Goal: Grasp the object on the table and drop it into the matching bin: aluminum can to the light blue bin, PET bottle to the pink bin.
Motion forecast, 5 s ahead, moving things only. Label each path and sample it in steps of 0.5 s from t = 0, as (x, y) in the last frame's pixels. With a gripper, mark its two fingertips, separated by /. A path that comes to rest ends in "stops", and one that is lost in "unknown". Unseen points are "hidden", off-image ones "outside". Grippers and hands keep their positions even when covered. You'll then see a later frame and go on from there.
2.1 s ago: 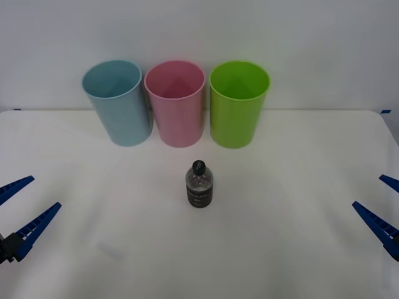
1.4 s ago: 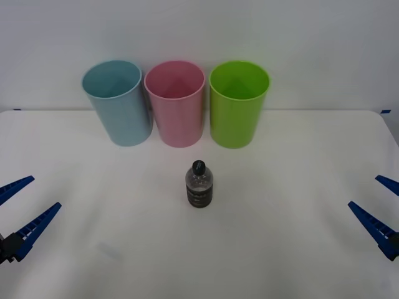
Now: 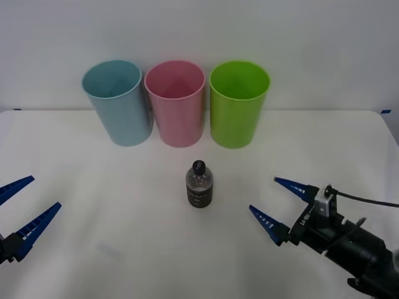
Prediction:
PET bottle with black cap and dark label: (199, 186) (199, 186) (199, 186) (200, 185) (200, 184) (200, 183) (205, 179) (207, 176) (214, 164) (236, 147) (244, 108)
robot's right gripper: (252, 205)/(276, 180) (230, 199)/(254, 175) (211, 197)/(237, 173) (197, 197)/(224, 173) (187, 191)/(213, 168) (186, 186)/(212, 165) (192, 181)/(208, 168) (198, 176)/(203, 171) (207, 162)/(213, 157) (226, 145)/(232, 140) (234, 107)/(240, 102)

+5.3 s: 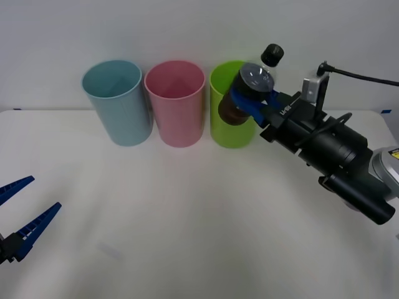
PET bottle with black cap and dark label: (248, 87) (228, 62) (207, 42) (190, 35) (180, 40) (176, 65) (175, 98) (175, 110) stops
robot's right gripper: (236, 84)/(242, 81) (221, 59)/(227, 56) (197, 41)/(203, 39) (178, 33)/(185, 32) (167, 42)/(174, 40) (161, 44)/(178, 40) (154, 48)/(187, 40) (174, 55)/(205, 45) (205, 82)/(235, 65) (239, 127)/(266, 106) (268, 178)/(293, 151)

